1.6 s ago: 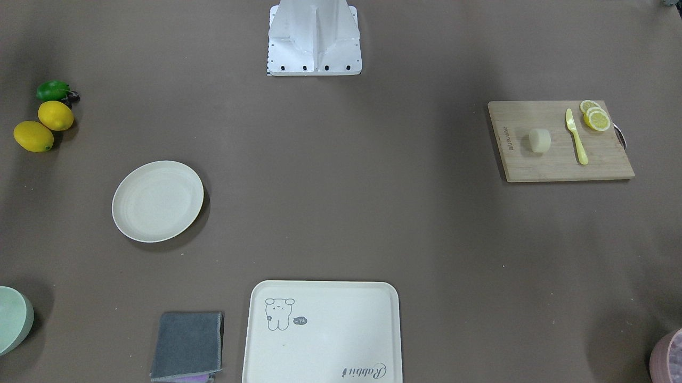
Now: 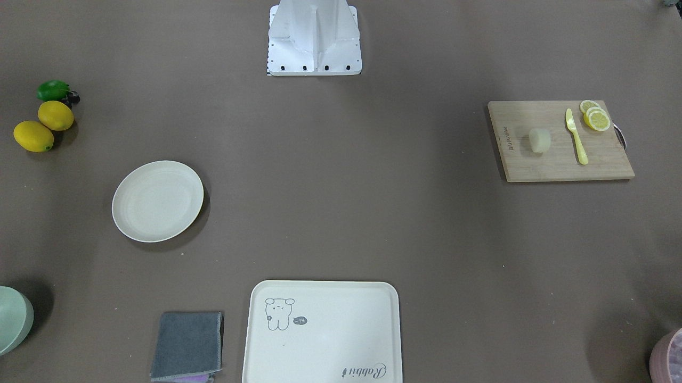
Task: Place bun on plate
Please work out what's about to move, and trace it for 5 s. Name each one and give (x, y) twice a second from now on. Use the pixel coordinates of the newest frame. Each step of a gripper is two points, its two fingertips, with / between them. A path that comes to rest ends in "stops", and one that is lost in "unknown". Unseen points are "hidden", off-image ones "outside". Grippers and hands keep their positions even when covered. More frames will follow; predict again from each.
round white plate: (158, 201) (158, 201) (158, 201) (171, 193) (220, 179) (293, 159) (344, 148) (351, 151) stops
robot's left gripper: outside outside outside outside outside outside outside outside (628, 148)/(592, 144) (571, 148)/(537, 144) (552, 144)/(523, 139)
robot's right gripper: outside (113, 177)/(75, 184) (137, 191)/(109, 194) (132, 193)/(127, 194) (176, 187)/(174, 187) (264, 162)/(263, 162) (312, 137)/(305, 138) (291, 145)/(257, 146) (153, 151)/(107, 157) (26, 139)/outside (9, 135)/outside

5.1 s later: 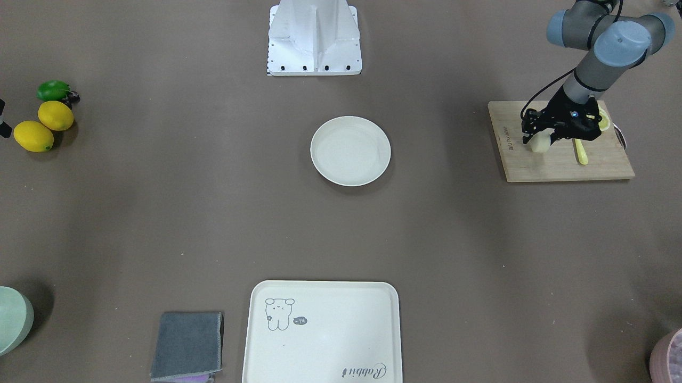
pale steamed bun: (539, 140) (499, 142) (458, 143) (416, 145) (367, 145) (352, 148) (349, 153) stops
robot's left gripper: (550, 144)/(523, 140) (535, 139)/(528, 138) (502, 141)/(496, 140) (410, 148)/(404, 147) (359, 146)/(352, 145) (365, 145)/(338, 140) (377, 138)/(345, 134) (460, 145)/(420, 145) (630, 141)/(577, 141) outside outside
robot's right gripper: (9, 135)/outside (7, 135)/outside (0, 133)/outside outside outside outside outside outside outside outside outside

